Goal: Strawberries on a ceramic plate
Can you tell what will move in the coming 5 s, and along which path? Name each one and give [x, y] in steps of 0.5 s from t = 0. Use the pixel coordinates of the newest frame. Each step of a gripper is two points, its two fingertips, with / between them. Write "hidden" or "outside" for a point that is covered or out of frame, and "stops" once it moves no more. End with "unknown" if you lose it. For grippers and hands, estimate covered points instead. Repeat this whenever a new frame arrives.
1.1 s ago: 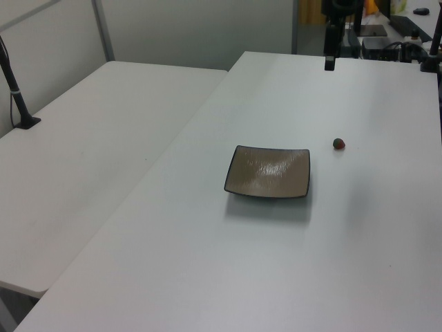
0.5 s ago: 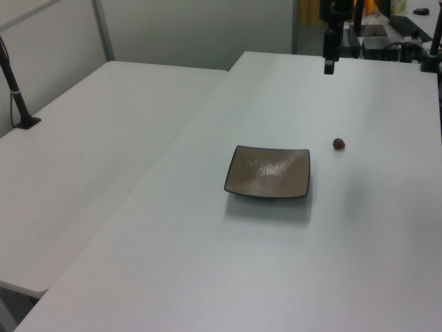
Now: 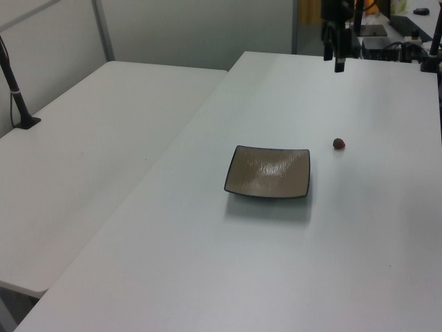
red strawberry: [339, 144] [339, 144] [339, 144] [339, 144] [339, 144] [339, 144] [338, 143] [342, 135] [339, 120] [311, 138] [276, 163]
gripper: [329, 61]/[338, 72] [334, 62]/[356, 69] [346, 84]/[372, 86] [334, 106]/[362, 110] [328, 126]/[353, 131] [325, 139]/[345, 143] [332, 144]/[342, 146] [340, 134]/[349, 135] [336, 121]/[345, 122] [310, 135]/[315, 138] [277, 162]/[279, 167]

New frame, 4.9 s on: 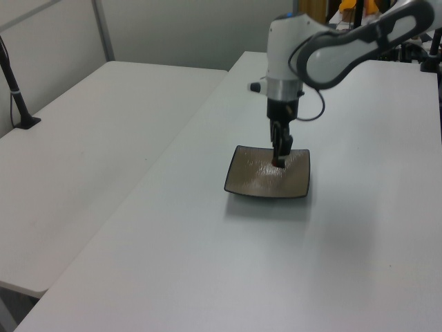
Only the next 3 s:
red strawberry: [277, 162] [268, 171] [264, 175] stops
gripper: [280, 158]/[283, 163] [266, 170]/[269, 175] [266, 172]/[269, 178] [260, 146]/[264, 161] [293, 104]/[292, 116] [334, 66]/[329, 79] [326, 62]/[319, 74]

